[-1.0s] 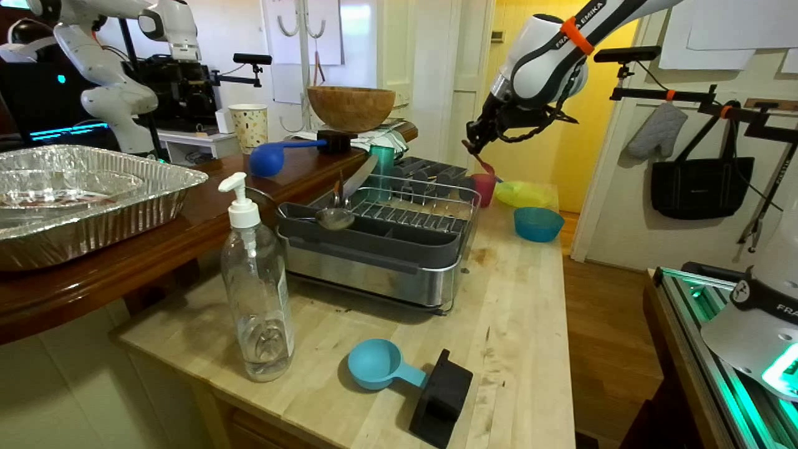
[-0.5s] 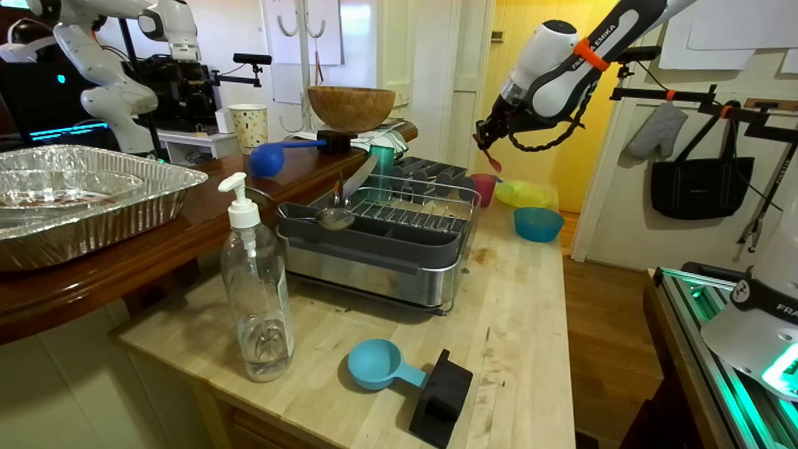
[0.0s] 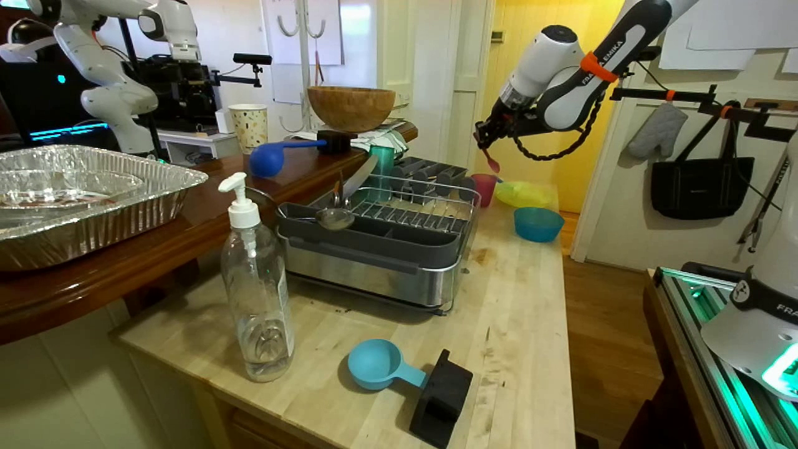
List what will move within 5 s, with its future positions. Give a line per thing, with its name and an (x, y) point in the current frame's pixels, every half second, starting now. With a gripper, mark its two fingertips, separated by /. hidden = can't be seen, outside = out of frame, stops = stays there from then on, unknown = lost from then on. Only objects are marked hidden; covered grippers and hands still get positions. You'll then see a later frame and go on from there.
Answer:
pink plastic spoon: (490, 160) (486, 159) (483, 161) (484, 166) (485, 170) (486, 172) stops
gripper: (485, 146)/(480, 147) (481, 144)/(476, 145) (478, 146)/(473, 147) (481, 152)/(475, 154) (482, 154)/(477, 156) (484, 159)/(479, 160) (483, 163)/(478, 165) (482, 163)/(476, 164) (480, 163)/(474, 164) (482, 164)/(473, 166) (490, 161)/(466, 166)

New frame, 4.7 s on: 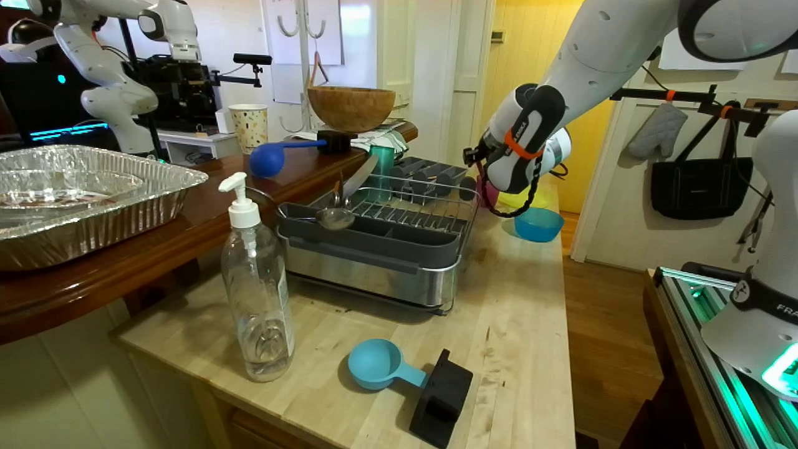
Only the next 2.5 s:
gripper: (486, 163)/(469, 166) (491, 158)/(463, 164) (492, 144)/(464, 147) (497, 139)/(470, 143) (515, 136)/(488, 141) (523, 134)/(496, 140)

